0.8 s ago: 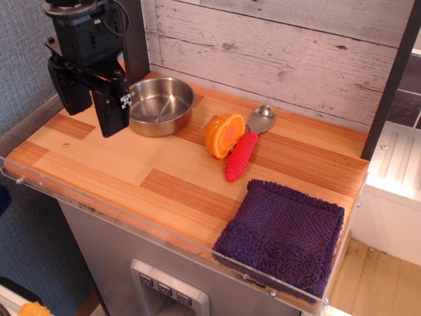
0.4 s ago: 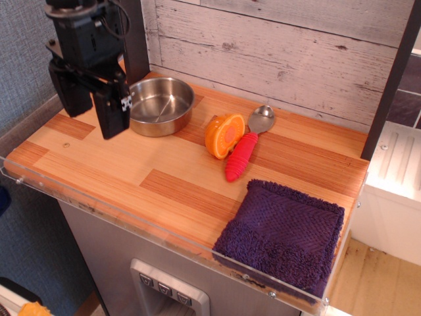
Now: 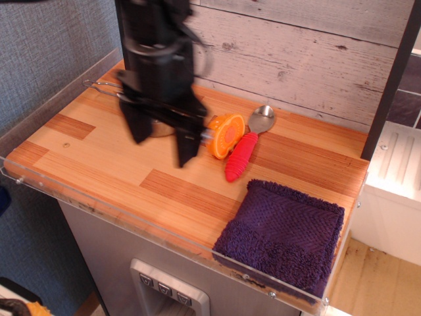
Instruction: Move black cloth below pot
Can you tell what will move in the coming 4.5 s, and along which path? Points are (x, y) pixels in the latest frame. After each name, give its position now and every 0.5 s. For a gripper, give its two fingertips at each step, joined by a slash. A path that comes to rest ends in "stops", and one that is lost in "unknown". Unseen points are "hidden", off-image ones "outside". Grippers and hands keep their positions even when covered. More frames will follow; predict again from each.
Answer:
dark purple cloth: (282, 235) (282, 235) (282, 235) (282, 236) (237, 220) (184, 195) (140, 171) (126, 164) (122, 163) (122, 163)
black robot gripper: (143, 139)/(186, 162) (209, 178)/(249, 211) (251, 207)/(287, 245) (251, 210)/(283, 249) (209, 198)/(230, 233) (161, 176)/(170, 205) (121, 152)/(123, 178) (104, 126)/(105, 149) (94, 94)/(97, 114) (68, 92)/(93, 115)

